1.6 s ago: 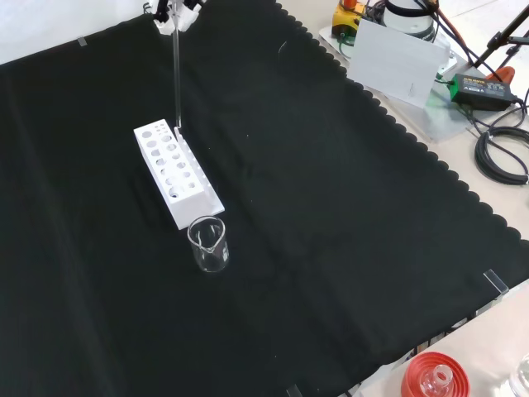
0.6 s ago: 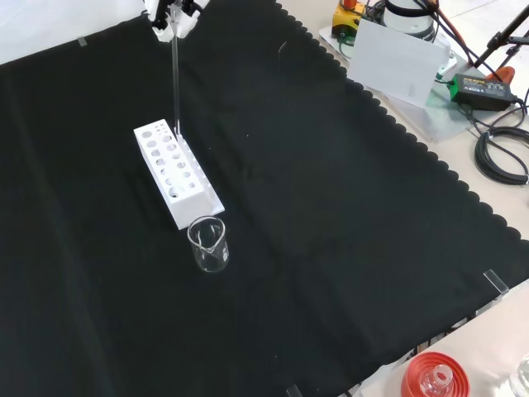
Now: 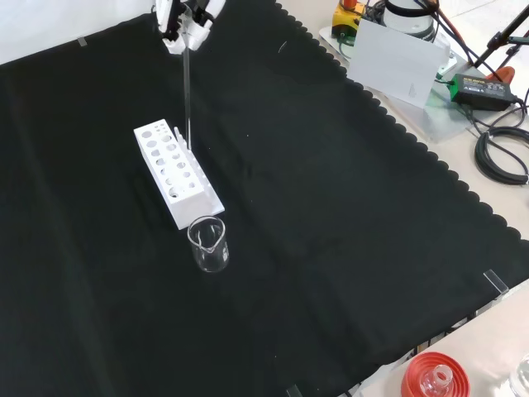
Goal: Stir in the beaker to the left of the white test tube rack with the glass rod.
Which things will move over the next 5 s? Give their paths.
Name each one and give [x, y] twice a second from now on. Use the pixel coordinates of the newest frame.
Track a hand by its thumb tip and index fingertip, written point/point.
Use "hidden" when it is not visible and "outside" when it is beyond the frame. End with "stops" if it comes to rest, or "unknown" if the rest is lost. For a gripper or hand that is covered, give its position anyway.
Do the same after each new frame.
glass rod: [187, 85] [197, 99] [205, 112] [213, 124] [219, 137] [217, 145] [211, 151] [208, 164] [207, 179] [208, 190] [211, 199]
white five-fingered robot hand: [191, 45]/[179, 50] [201, 59]/[190, 63] [210, 71]/[198, 76] [218, 82]/[206, 88] [224, 95]/[213, 100] [222, 106]/[211, 111] [216, 113]/[205, 119] [212, 128]/[201, 134] [209, 145]/[198, 151] [210, 161]/[199, 167] [213, 176]/[203, 182]

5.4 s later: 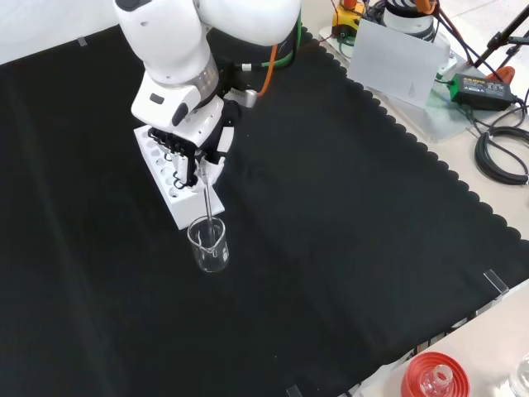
glass rod: [207, 206] [197, 199] [199, 194] [212, 199] [212, 212] [203, 209] [202, 195] [214, 194] [220, 203] [219, 205] [215, 203]
white five-fingered robot hand: [209, 181]/[198, 187] [198, 173]/[188, 179] [200, 167]/[189, 173] [213, 176]/[203, 182] [214, 190]/[203, 196] [205, 184]/[194, 189] [204, 168]/[193, 174] [218, 168]/[207, 173] [225, 177]/[214, 184] [224, 179]/[213, 185] [218, 176]/[207, 182]

